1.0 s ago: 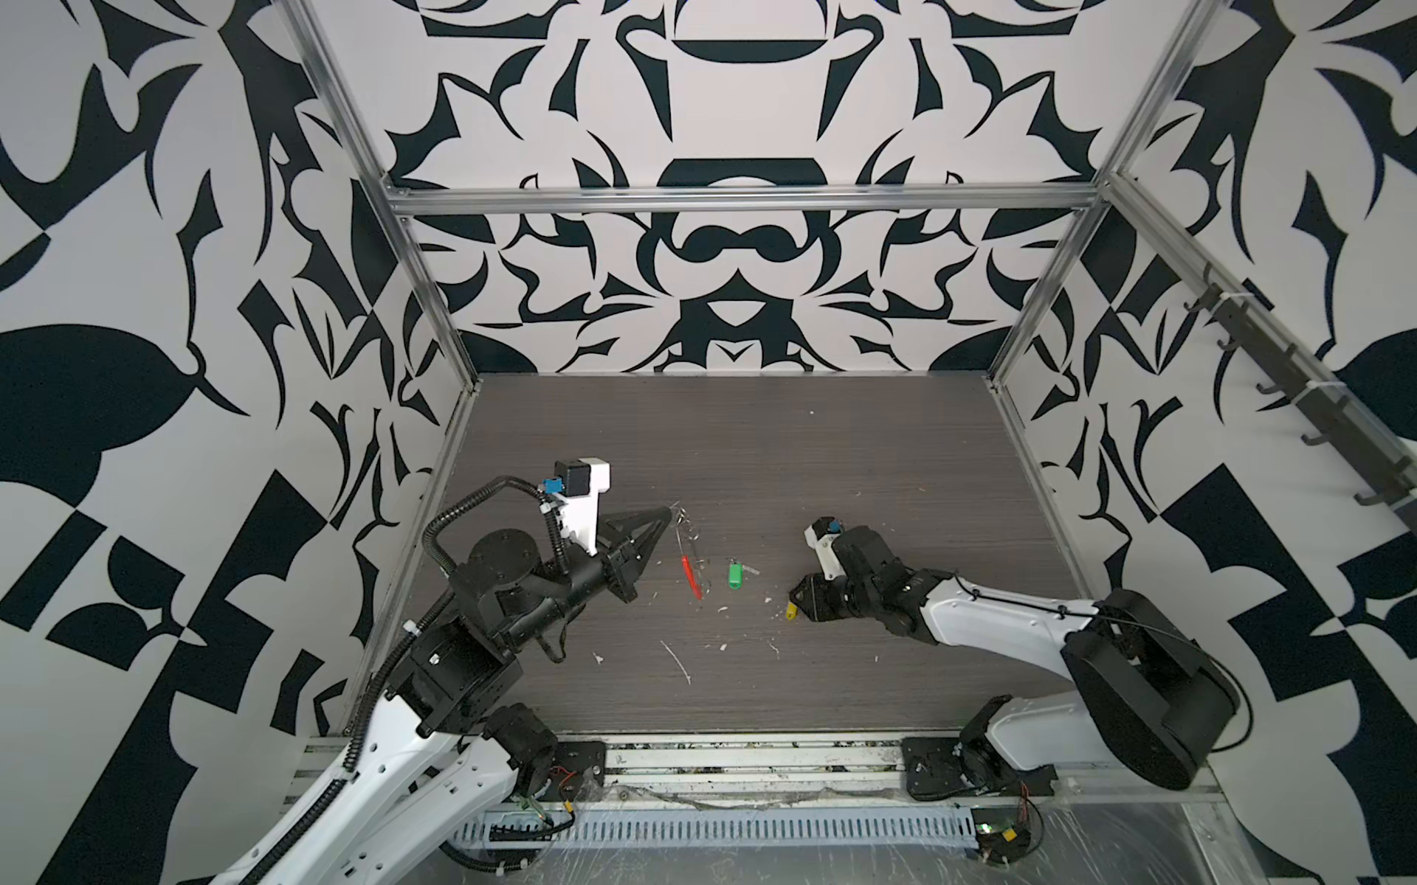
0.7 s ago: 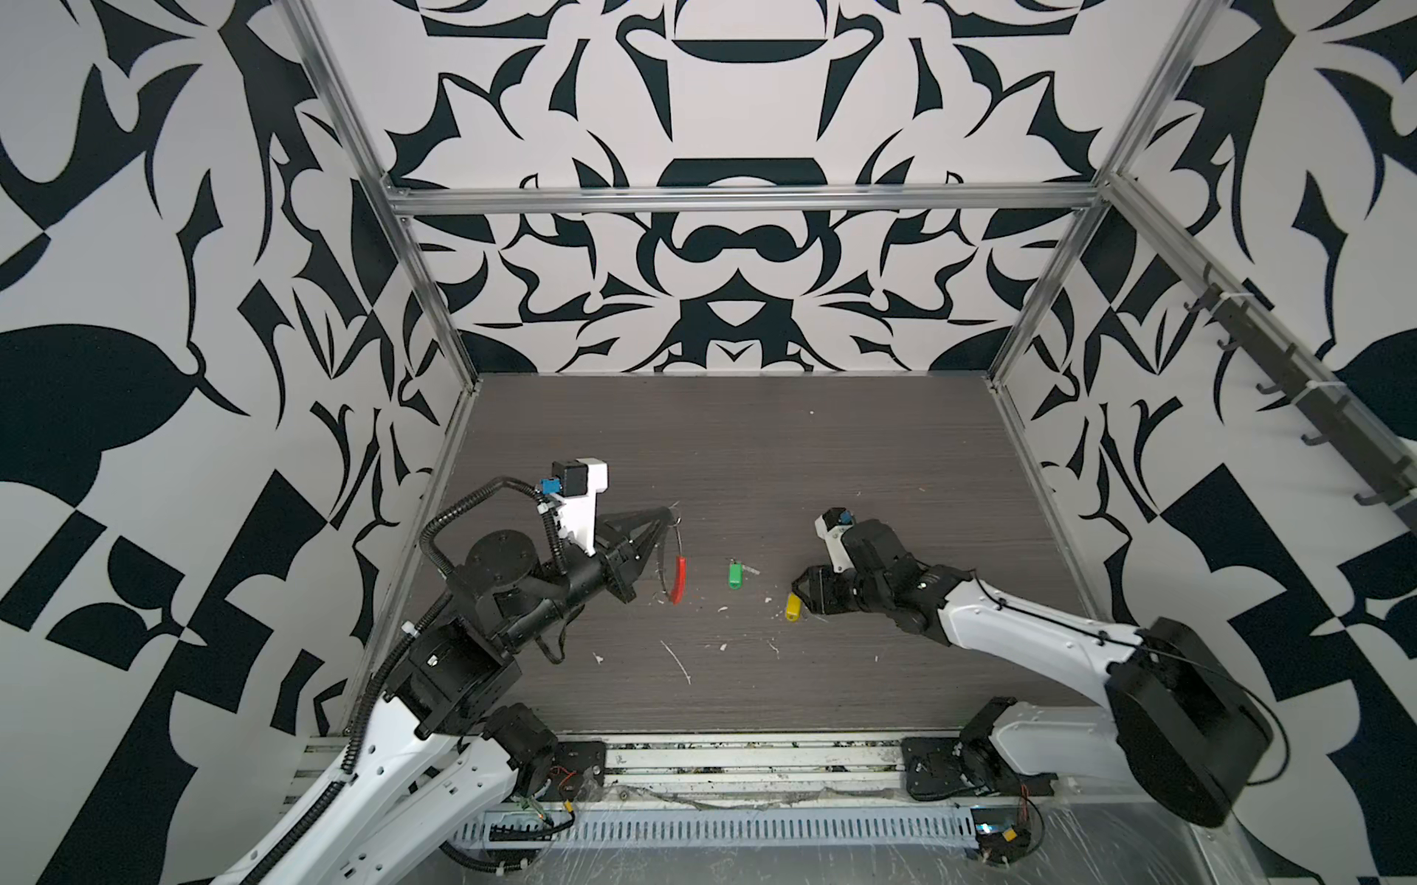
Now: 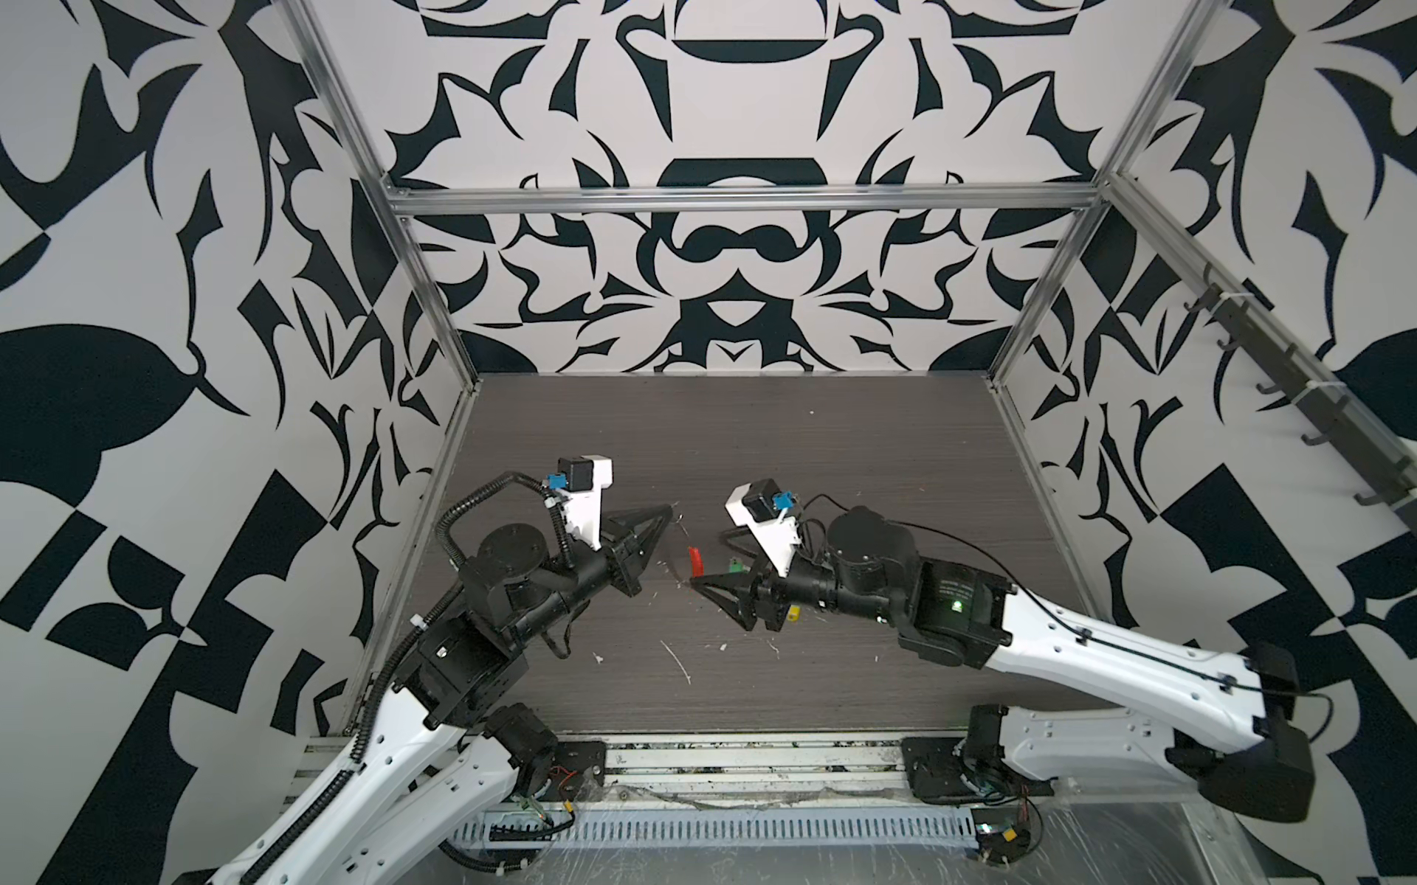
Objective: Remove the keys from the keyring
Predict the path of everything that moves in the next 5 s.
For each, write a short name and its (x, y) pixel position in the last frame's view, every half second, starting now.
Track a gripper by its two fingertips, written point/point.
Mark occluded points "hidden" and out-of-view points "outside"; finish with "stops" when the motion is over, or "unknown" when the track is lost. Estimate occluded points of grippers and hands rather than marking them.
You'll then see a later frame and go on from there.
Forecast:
large metal keyring with red grip: (682, 551) (688, 546) (682, 554) (672, 582) stops
left gripper: (671, 507)/(673, 511) (664, 505)/(674, 511) (628, 500)/(670, 511) (600, 500)/(651, 518) (599, 502)/(650, 517) (598, 504)/(649, 516) (607, 516)/(631, 500) (538, 476)/(580, 482) (527, 496)/(562, 496) (516, 497)/(551, 497) (514, 496)/(551, 493)
right gripper: (691, 580)/(695, 586) (686, 563)/(690, 568) (691, 549)/(696, 555) (686, 570)/(693, 578) (705, 545)/(715, 558) (724, 520)/(737, 538) (788, 542)/(801, 562) (810, 546)/(824, 566) (819, 546)/(830, 569) stops

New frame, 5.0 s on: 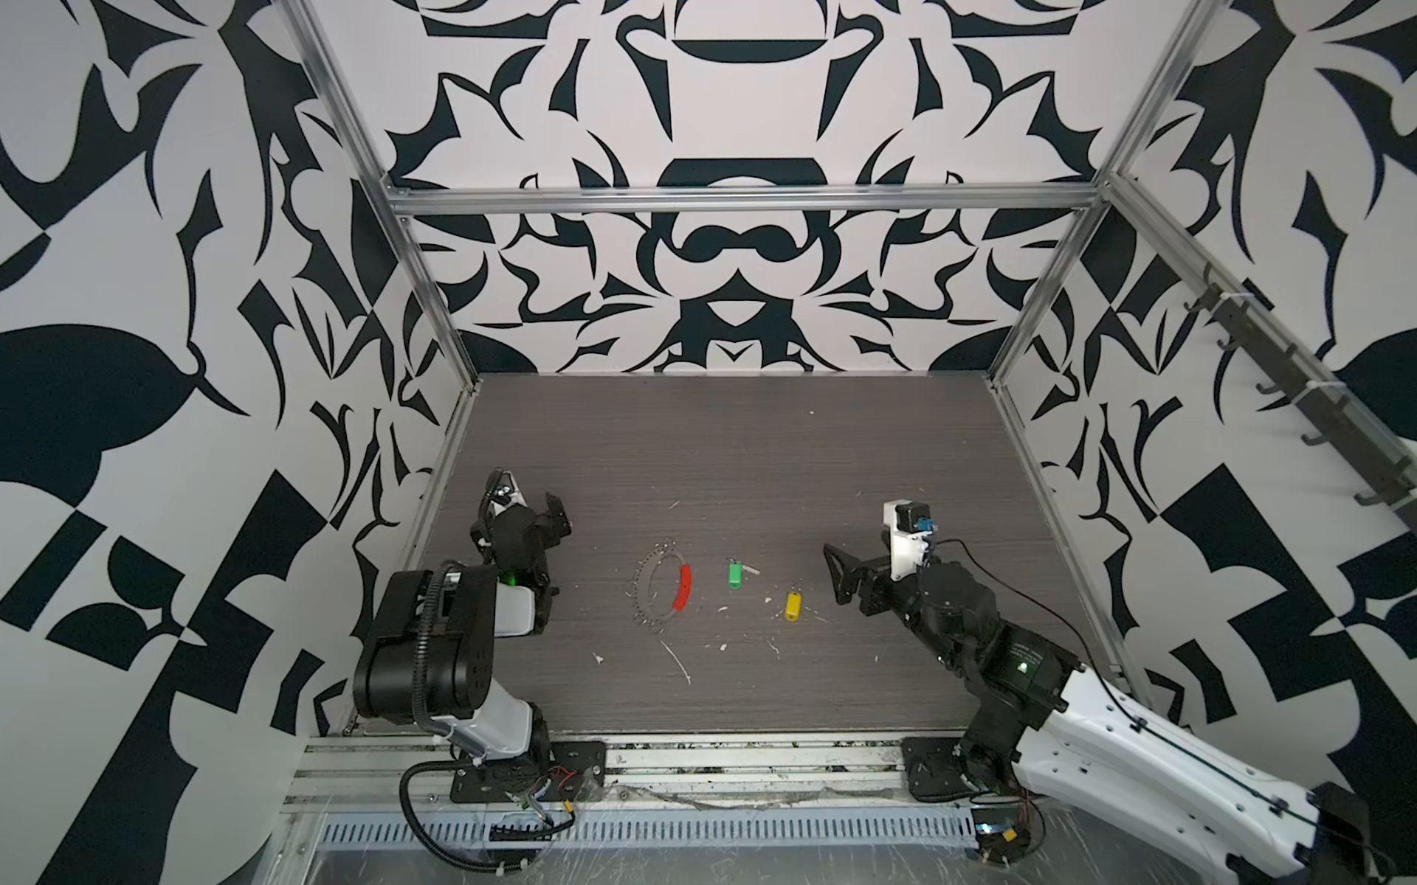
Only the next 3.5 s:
right gripper: (824, 544)/(835, 569) (850, 522)/(881, 531) (910, 498)/(976, 507) (901, 507)/(962, 510) stops

